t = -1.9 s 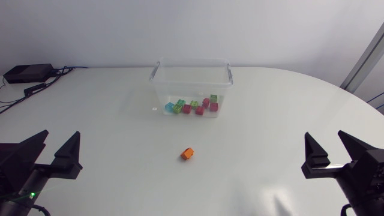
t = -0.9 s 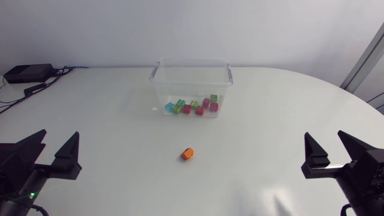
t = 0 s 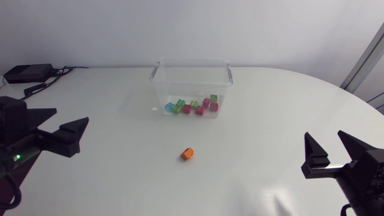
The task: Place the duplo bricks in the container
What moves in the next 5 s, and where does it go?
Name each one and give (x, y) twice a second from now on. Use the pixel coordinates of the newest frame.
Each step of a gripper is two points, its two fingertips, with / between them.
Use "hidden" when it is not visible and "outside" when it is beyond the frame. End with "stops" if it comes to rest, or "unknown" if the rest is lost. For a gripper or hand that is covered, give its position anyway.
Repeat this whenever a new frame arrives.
robot's left gripper: (59, 113)/(93, 124) (102, 134)/(126, 151) (137, 148)/(158, 166) (163, 146)/(182, 165) (171, 148)/(189, 167) (172, 149)/(188, 167) (177, 151)/(187, 162) (177, 151)/(182, 157) (175, 147)/(185, 161) (178, 147)/(182, 169) (181, 148)/(182, 167)

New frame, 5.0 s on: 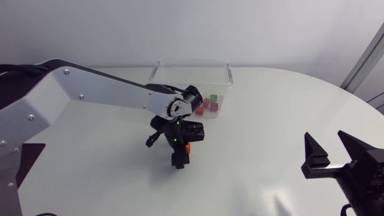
orange duplo brick: (186, 148) (187, 150) (181, 122) (175, 93) (171, 69) (174, 69) (179, 93) stops
robot's left gripper: (181, 148)/(182, 167) (182, 152)/(183, 160) (180, 151)/(181, 157) (172, 119)/(174, 125) (167, 66)/(171, 71) (169, 73)/(173, 77) (162, 64)/(177, 77) (126, 26)/(149, 42) (78, 39)/(109, 54) (65, 76)/(99, 91) (57, 103)/(92, 116)

